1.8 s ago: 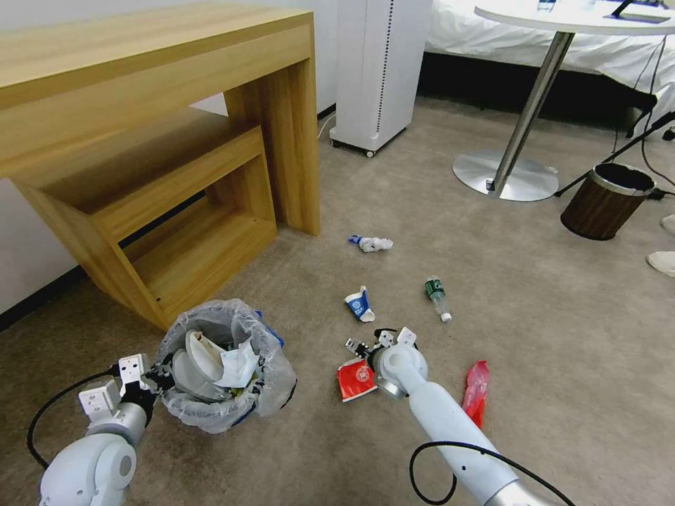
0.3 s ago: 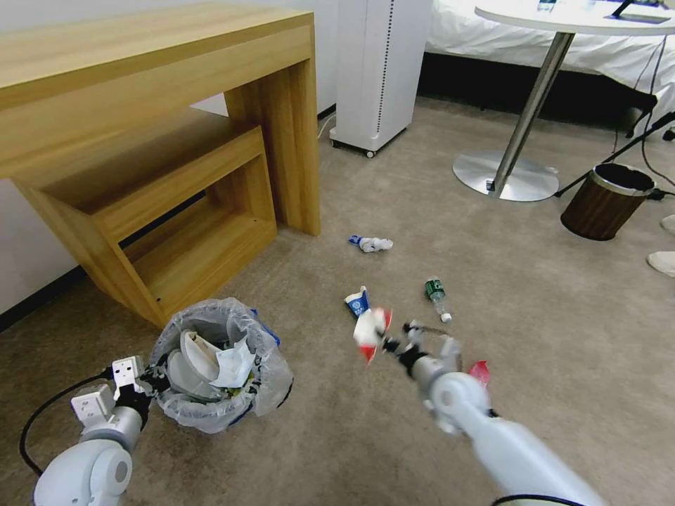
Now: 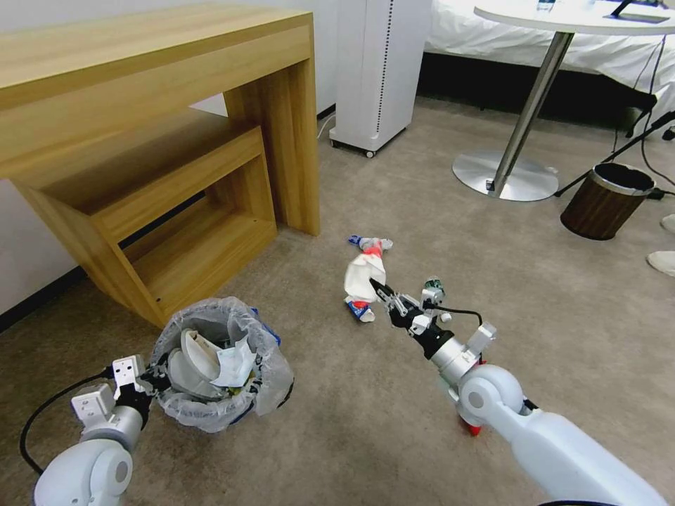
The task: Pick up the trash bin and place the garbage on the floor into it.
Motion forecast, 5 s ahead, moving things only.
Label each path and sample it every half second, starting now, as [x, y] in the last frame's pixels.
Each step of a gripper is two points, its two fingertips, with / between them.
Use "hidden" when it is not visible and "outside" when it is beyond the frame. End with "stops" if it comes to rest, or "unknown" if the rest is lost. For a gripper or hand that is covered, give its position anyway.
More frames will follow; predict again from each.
red and white paper bag: [365, 276] [289, 280] [241, 332] [226, 347] [232, 355] [230, 365] [227, 361] [225, 361] [221, 365] [224, 362] [228, 362]
robot's right gripper: [375, 282]/[375, 282] [300, 285]/[300, 285] [248, 333]/[248, 333] [233, 348]/[233, 348] [236, 356]/[236, 356] [234, 364]/[232, 364] [240, 346]/[215, 357] [283, 276]/[249, 293] [407, 216]/[374, 218] [504, 221]/[466, 216] [538, 257]/[491, 250]

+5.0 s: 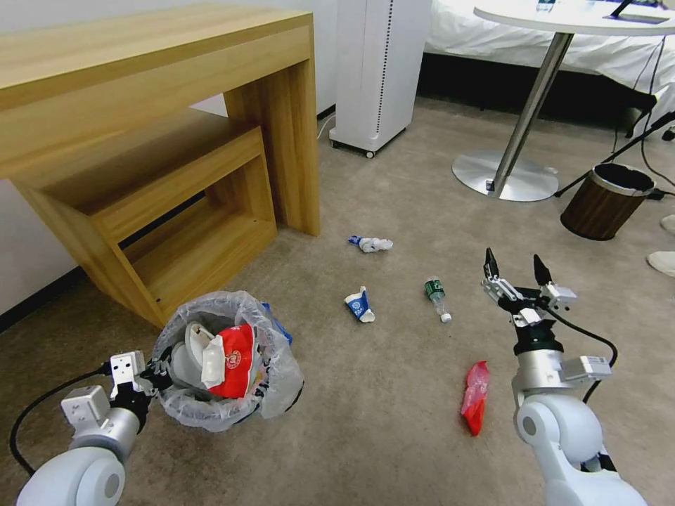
trash bin with plastic liner: [225, 361] [224, 364] [228, 372] [231, 385] stops
red and white paper bag: [228, 362] [226, 365] [231, 373] [234, 387] stops
red plastic bag: [476, 397] [465, 392] [446, 383] [447, 384] [447, 384] [448, 388] [451, 400] stops
blue and white paper cup: [360, 305] [348, 305] [329, 305] [330, 305] [330, 305] [330, 308] [329, 316] stops
plastic bottle with green label: [438, 298] [426, 296] [404, 291] [406, 292] [406, 292] [406, 295] [407, 301] stops
robot's left gripper: [170, 350]/[170, 350] [166, 351]/[167, 351] [171, 358]/[171, 358] [177, 362]/[177, 362] [181, 364]/[181, 364] [180, 365]/[180, 365] [179, 365]/[179, 365] [181, 367]/[181, 367] stops
robot's right gripper: [538, 257]/[491, 250] [533, 272]/[486, 264] [529, 272]/[483, 265] [526, 278]/[480, 271] [532, 283]/[486, 274] [525, 286]/[479, 277] [521, 286]/[476, 278] [495, 328]/[459, 311] [494, 416]/[453, 397] [483, 428]/[443, 417] [467, 417]/[442, 412]

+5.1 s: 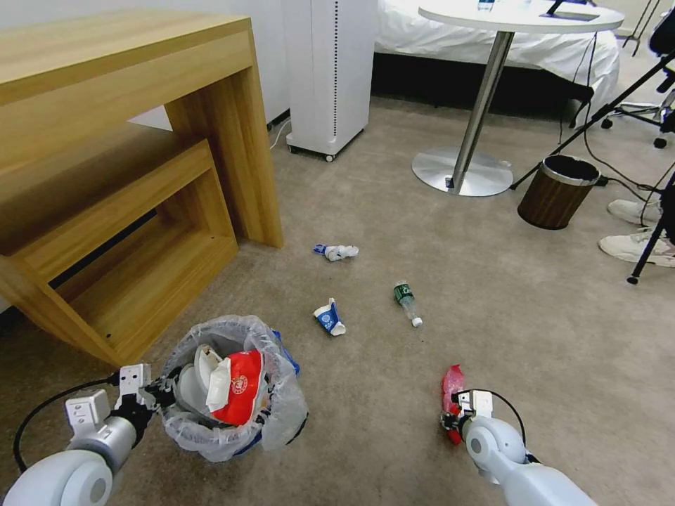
red plastic bag: [452, 405] [459, 400] [400, 314] [314, 279] [254, 307] [240, 322] [238, 336] [235, 337] [236, 342] [238, 349] [238, 352]
robot's right gripper: [463, 416]/[442, 413] [455, 413]/[454, 412] [407, 322]/[407, 322] [291, 297]/[291, 297] [256, 335]/[256, 335] [241, 340]/[241, 340] [243, 366]/[243, 366] [252, 363]/[242, 374] [257, 349]/[227, 379] [248, 344]/[216, 384] [249, 338]/[218, 377]

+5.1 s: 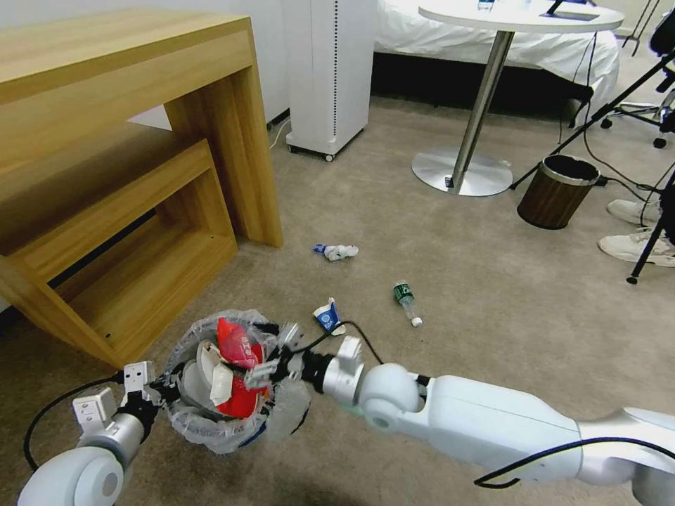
blue and white paper cup: [329, 317] [329, 317] [329, 317] [329, 317] [329, 326] [329, 349] [329, 374] [329, 395] stops
plastic bottle with green label: [407, 303] [407, 303] [407, 303] [407, 303] [409, 311] [413, 331] [417, 353] [421, 372] stops
robot's right gripper: [254, 326]/[222, 364] [334, 233]/[298, 253] [510, 218]/[465, 217] [581, 254]/[527, 249] [573, 263]/[519, 259] [564, 262]/[516, 259] [559, 262]/[512, 259] [557, 263]/[507, 261] [554, 263]/[503, 261] [546, 266]/[497, 263] [541, 266]/[492, 264]

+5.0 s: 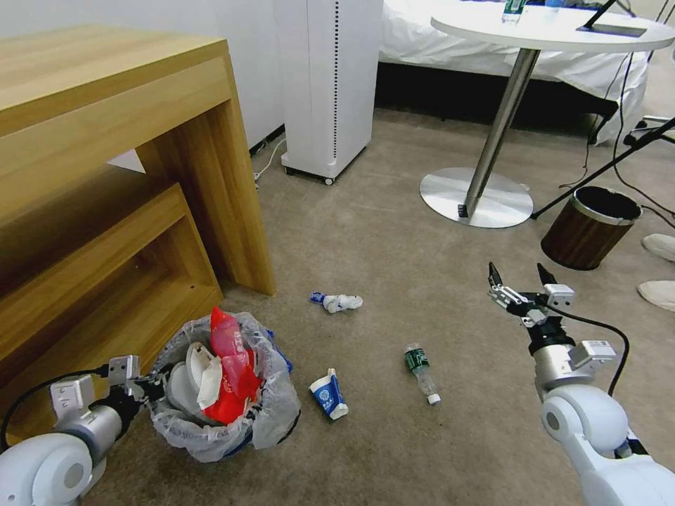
red plastic bag: [232, 352] [232, 355] [237, 351] [241, 350] [238, 350] [238, 351] [238, 351] [236, 352] [242, 349] [246, 347] [251, 344]
blue and white paper cup: [329, 395] [329, 395] [329, 395] [329, 395] [329, 395] [331, 396] [340, 384] [331, 320] [237, 335] [219, 349] [220, 362]
robot's right gripper: [541, 266]/[492, 264] [478, 280]/[440, 273] [408, 348]/[373, 344] [356, 367]/[321, 370] [348, 385]/[314, 392] [344, 392]/[326, 396] [346, 380]/[345, 380] [337, 319]/[336, 319] [241, 329]/[241, 329] [226, 355]/[225, 355] [235, 360]/[233, 362]

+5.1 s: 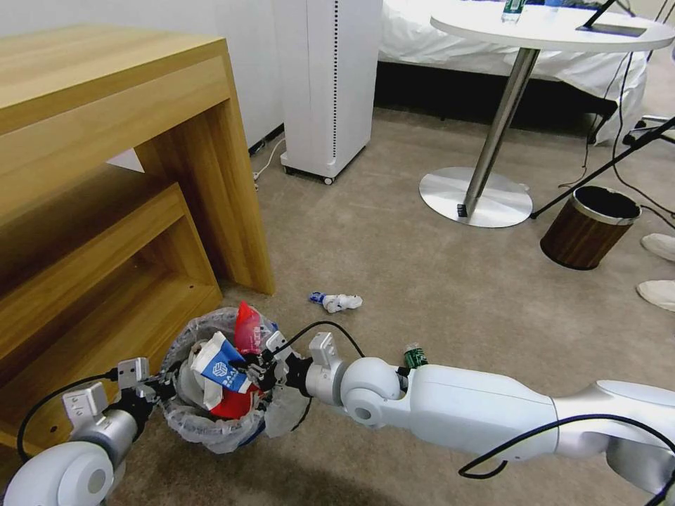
blue and white paper cup: [220, 365] [227, 372] [234, 379] [230, 378] [231, 378] [233, 380] [236, 381] stops
plastic bottle with green label: [421, 372] [421, 372] [421, 372] [421, 372] [421, 372] [421, 372] [421, 372] [421, 372] [421, 372] [361, 356] [301, 339]
robot's right gripper: [236, 357]/[229, 363] [244, 321]/[217, 346] [340, 244]/[305, 253] [439, 337]/[400, 338] [454, 387]/[415, 391] [464, 392]/[426, 398] [460, 365]/[425, 371] [440, 371]/[409, 379] [431, 376]/[414, 380] [413, 366]/[409, 366] [358, 311]/[355, 313]

